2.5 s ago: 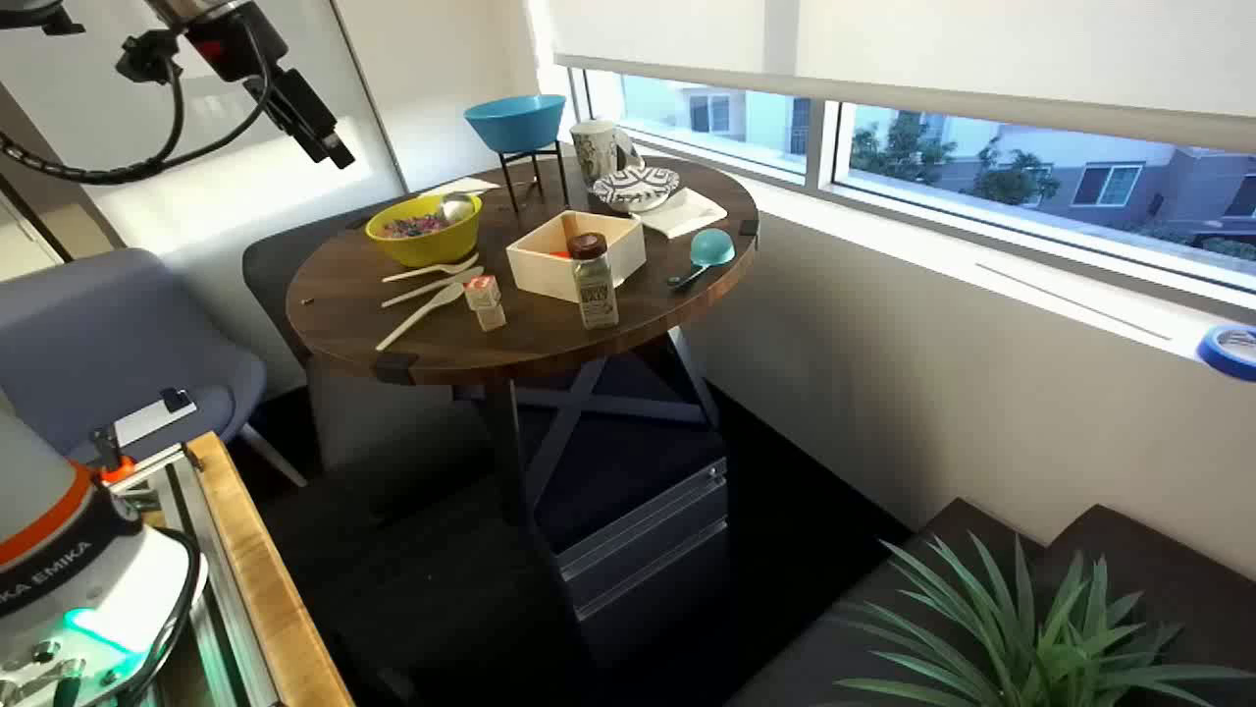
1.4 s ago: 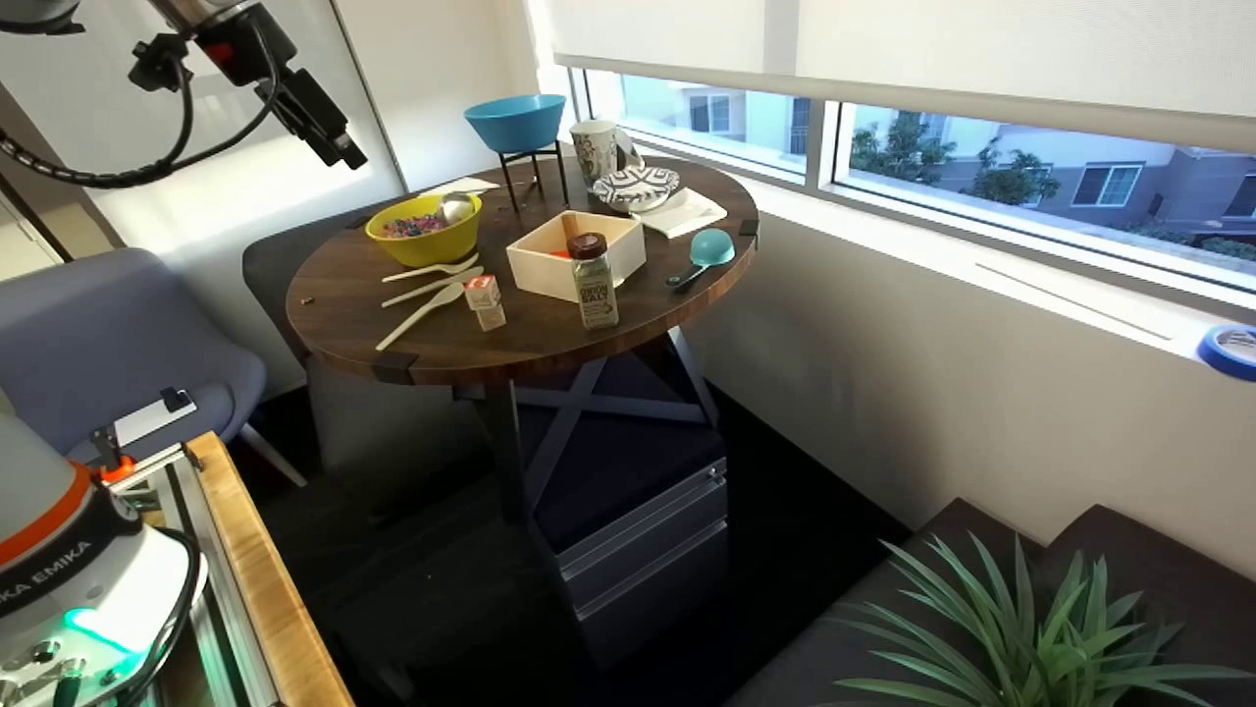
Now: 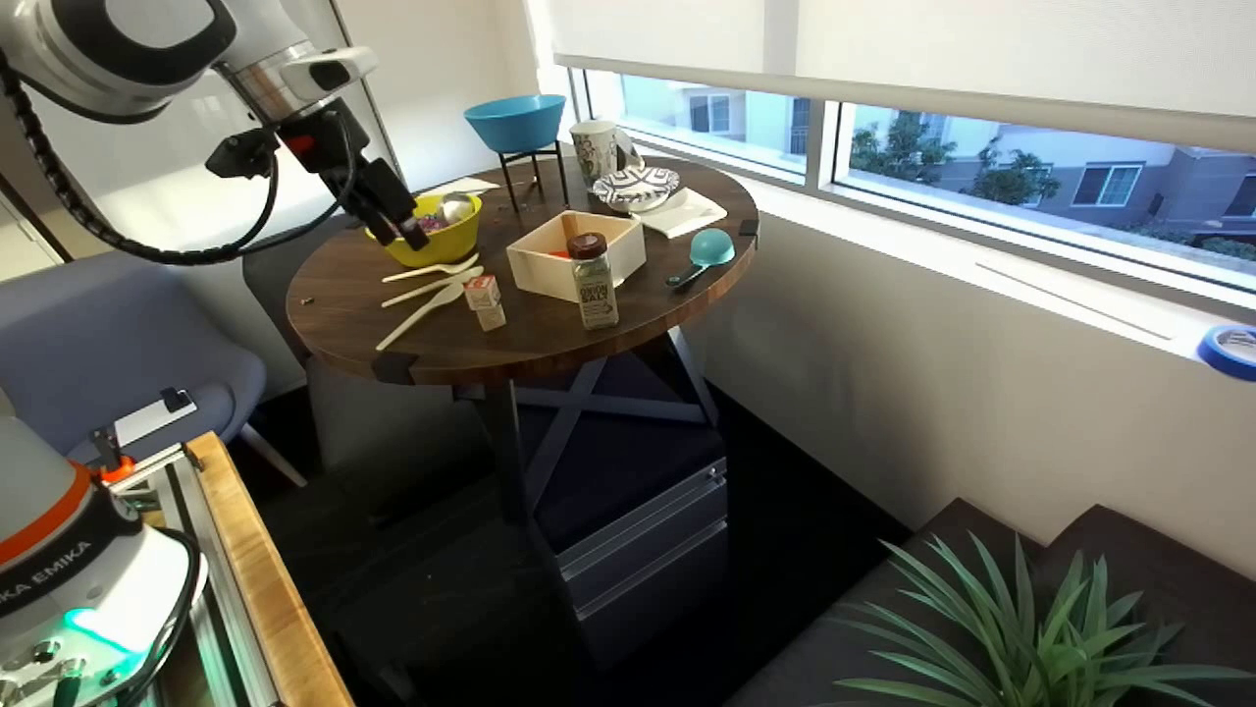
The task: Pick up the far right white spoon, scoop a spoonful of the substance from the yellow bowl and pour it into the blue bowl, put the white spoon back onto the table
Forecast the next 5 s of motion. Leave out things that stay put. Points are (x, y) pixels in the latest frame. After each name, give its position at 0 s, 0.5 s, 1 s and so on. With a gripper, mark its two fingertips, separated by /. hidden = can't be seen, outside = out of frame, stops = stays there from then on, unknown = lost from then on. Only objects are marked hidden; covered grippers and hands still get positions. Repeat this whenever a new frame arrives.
white plastic spoon: (424, 314) (424, 314) (424, 314) (424, 314) (428, 315) (433, 316) (434, 316) (433, 316) (426, 310) (354, 253) (327, 232)
gripper: (421, 248)/(391, 245) (413, 299)/(381, 294) (412, 327)/(383, 319) (413, 325)/(403, 321) (418, 315)/(413, 313) (433, 315)/(407, 305) (441, 320)/(409, 305) (437, 327)/(419, 319) (426, 319)/(420, 317) (367, 271)/(361, 270) (320, 209)/(316, 209)

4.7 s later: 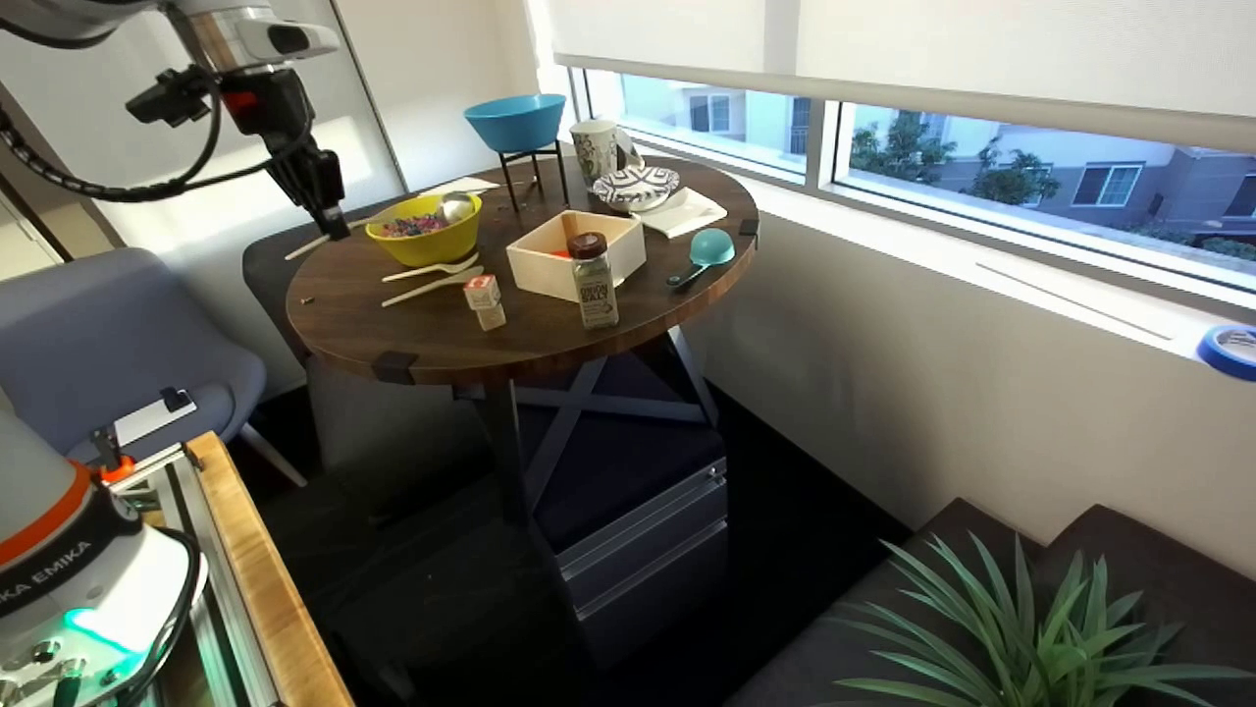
white plastic spoon: (330, 234) (326, 231) (323, 228) (319, 223) (315, 210) (329, 211) (347, 214) (373, 216) (397, 218) stops
gripper: (343, 239)/(338, 239) (321, 214)/(318, 215) (327, 232)/(326, 233) (321, 233)/(319, 233) (311, 214)/(309, 216) (318, 210)/(316, 213) (341, 214)/(338, 218) (368, 213)/(365, 218) (396, 214)/(393, 221) stops

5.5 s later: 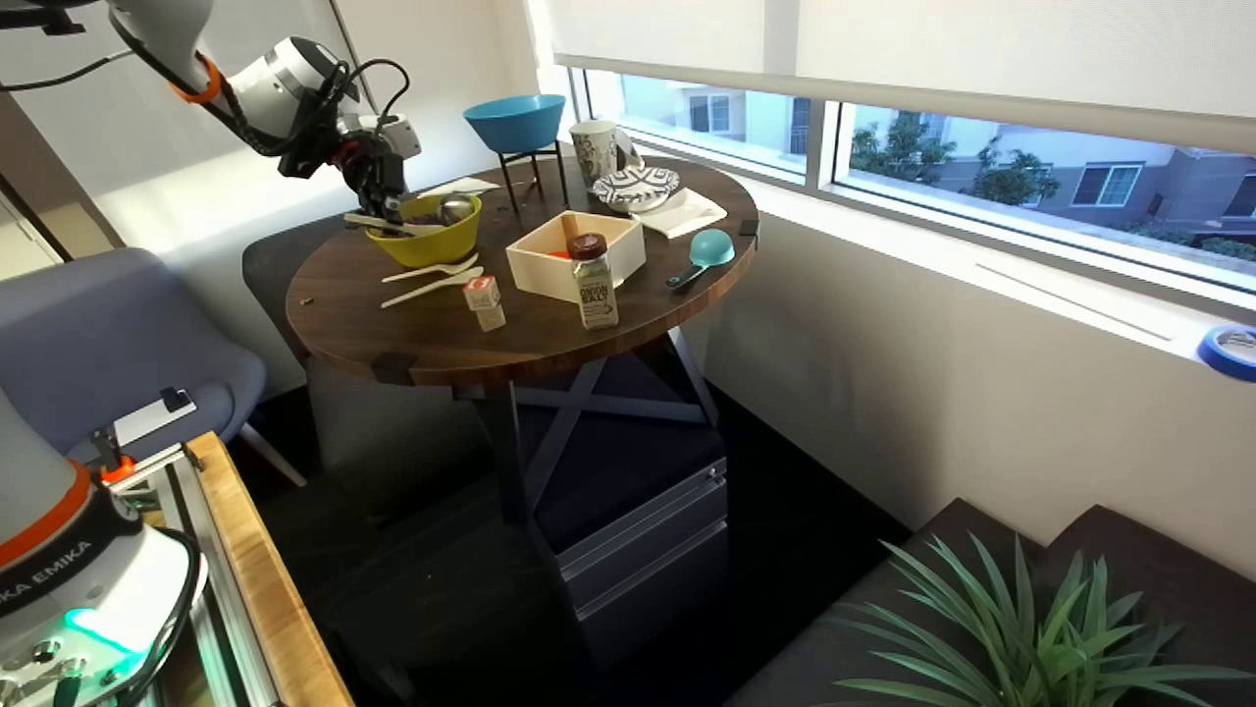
gripper: (397, 222)/(394, 229) (401, 221)/(397, 227) (405, 223)/(401, 229) (402, 231)/(397, 236) (407, 238)/(402, 241) (419, 240)/(414, 243) (427, 243)/(421, 245) (432, 245)/(426, 246) (429, 245)/(422, 246) stops

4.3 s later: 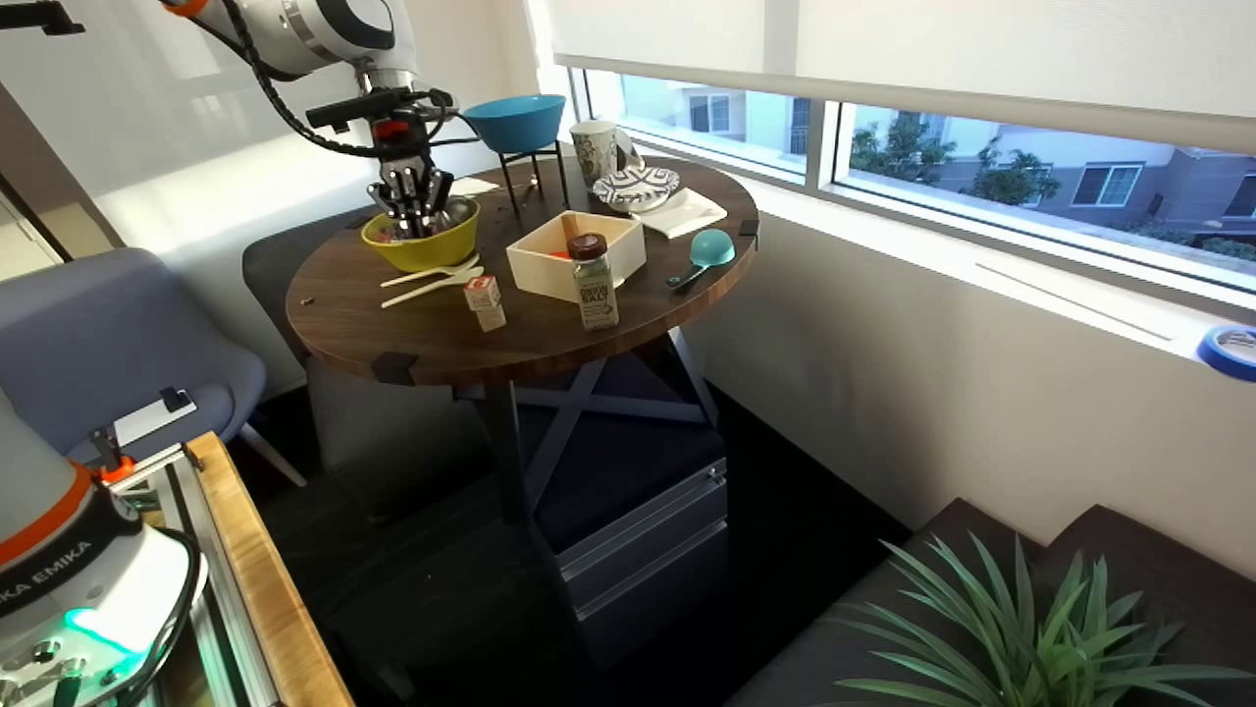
white plastic spoon: (416, 236) (413, 235) (410, 234) (408, 233) (406, 225) (407, 202) (412, 174) (418, 146) (426, 125) (433, 108) (441, 98)
gripper: (428, 244)/(421, 246) (426, 244)/(418, 245) (419, 244)/(410, 244) (408, 237)/(400, 236) (406, 228)/(398, 228) (405, 209)/(397, 209) (407, 178)/(399, 178) (418, 153)/(411, 152) (427, 133)/(420, 132) (430, 112)/(423, 111) (441, 108)/(434, 107)

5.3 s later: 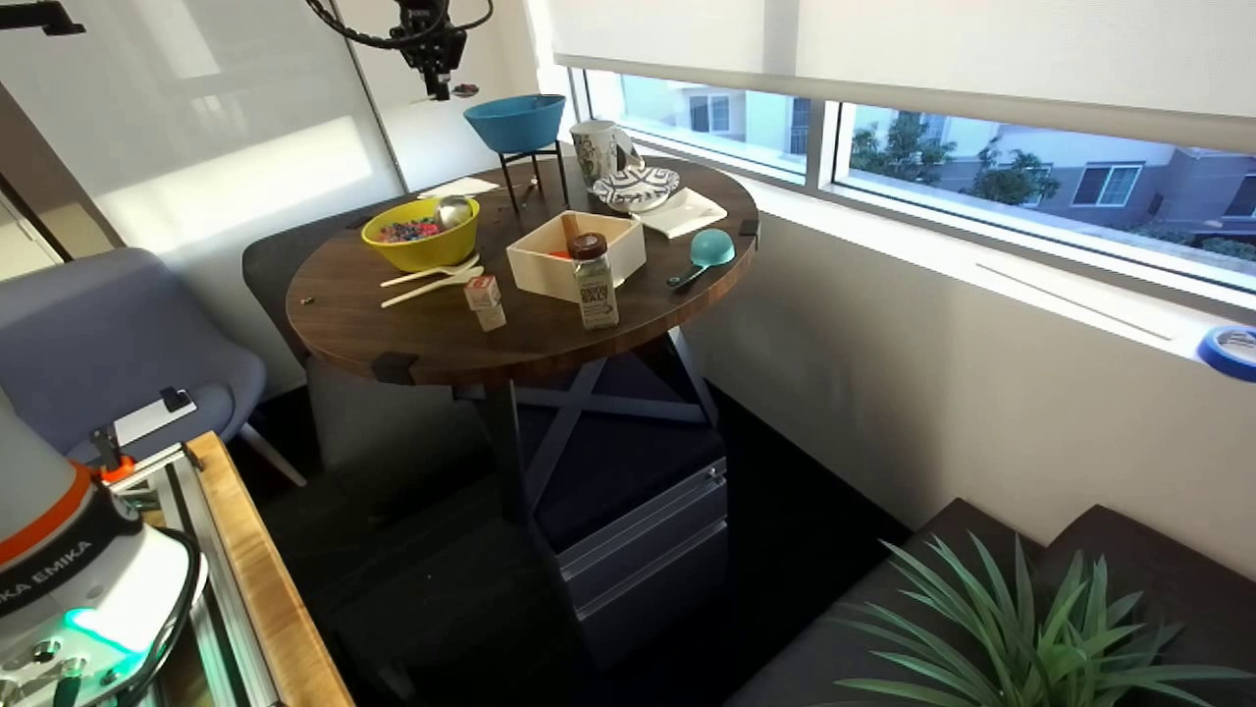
white plastic spoon: (446, 94) (466, 85) (484, 72) (501, 59) (509, 56) (500, 63) (480, 51) (459, 49) (443, 77) (447, 138) (446, 174)
gripper: (445, 101)/(439, 101) (465, 90)/(460, 92) (490, 88)/(486, 92) (503, 55)/(499, 62) (512, 55)/(510, 63) (507, 60)/(506, 68) (502, 53)/(500, 62) (461, 34)/(458, 42) (436, 81)/(432, 84) (443, 149)/(439, 150) (423, 229)/(420, 228)

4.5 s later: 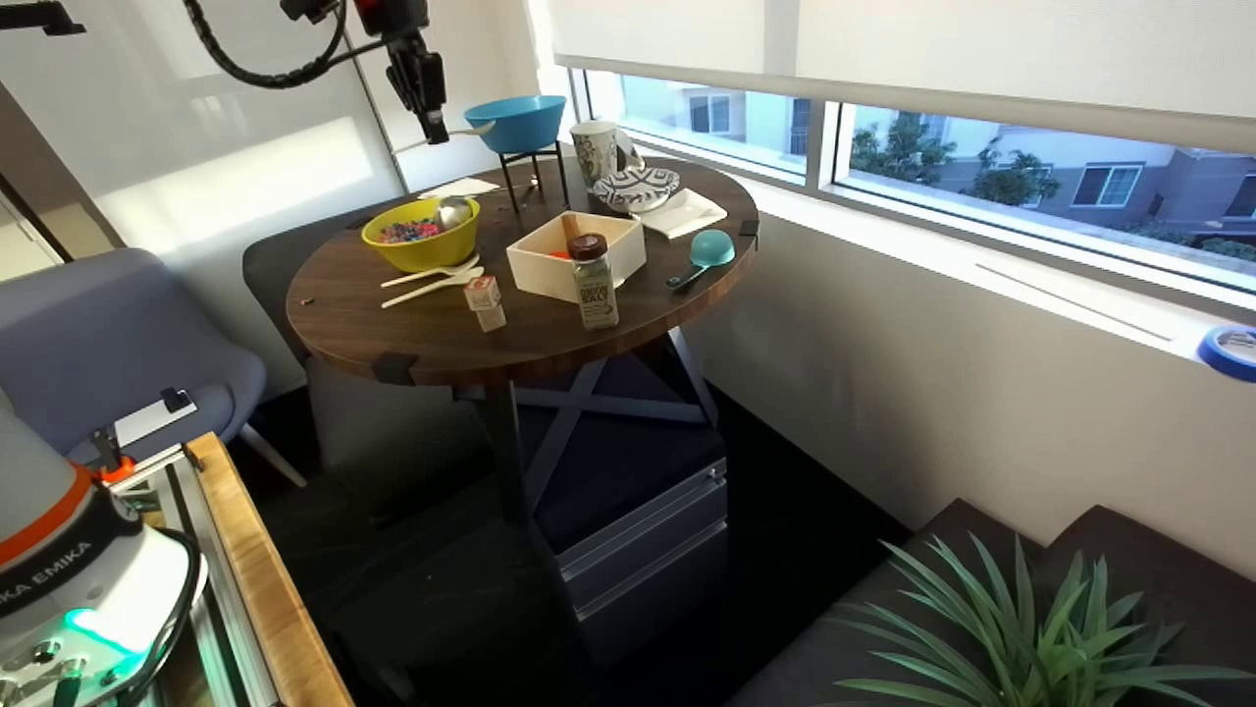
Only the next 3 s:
white plastic spoon: (448, 136) (446, 172) (444, 208) (454, 240) (481, 262) (482, 272) (483, 281)
gripper: (442, 144)/(439, 145) (423, 230)/(420, 229) (427, 221)/(424, 220) (450, 252)/(446, 251) (479, 271)/(474, 270) (494, 266)/(479, 261) (499, 208)/(465, 200)

